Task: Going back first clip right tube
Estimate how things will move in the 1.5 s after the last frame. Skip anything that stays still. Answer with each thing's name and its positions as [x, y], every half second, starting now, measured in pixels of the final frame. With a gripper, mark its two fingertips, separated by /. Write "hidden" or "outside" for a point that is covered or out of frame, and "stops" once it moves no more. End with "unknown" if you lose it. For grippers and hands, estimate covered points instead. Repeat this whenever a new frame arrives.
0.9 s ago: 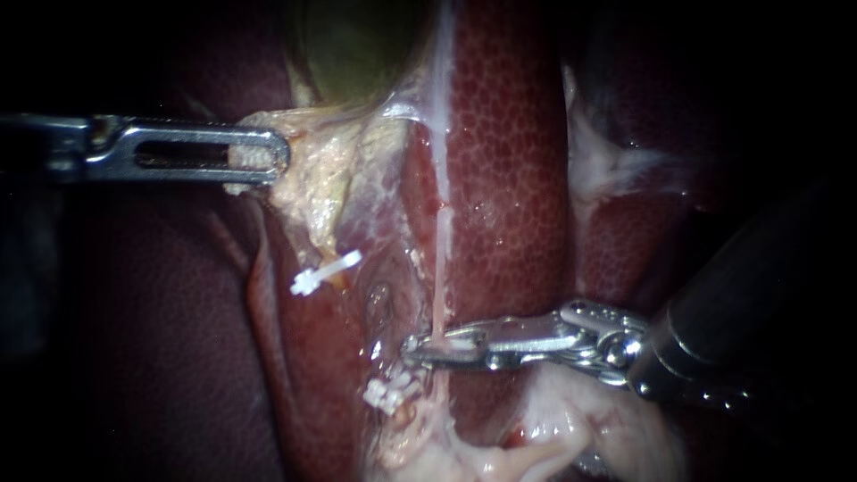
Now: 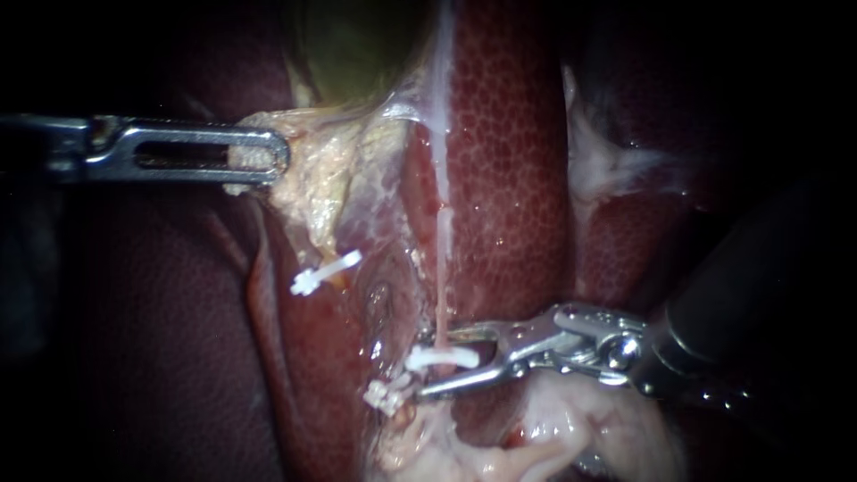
green gallbladder with pale neck tissue: [343, 102] [343, 102] [345, 103] [366, 102]
white surgical clip: [325, 273] [325, 273] [331, 274] [383, 278]
left gripper: [289, 153]/[284, 163] [289, 153]/[284, 163] [295, 153]/[289, 163] [359, 179]/[354, 189]
right gripper: [423, 335]/[416, 394] [483, 287]/[487, 356] [528, 226]/[537, 309] [528, 230]/[536, 312]

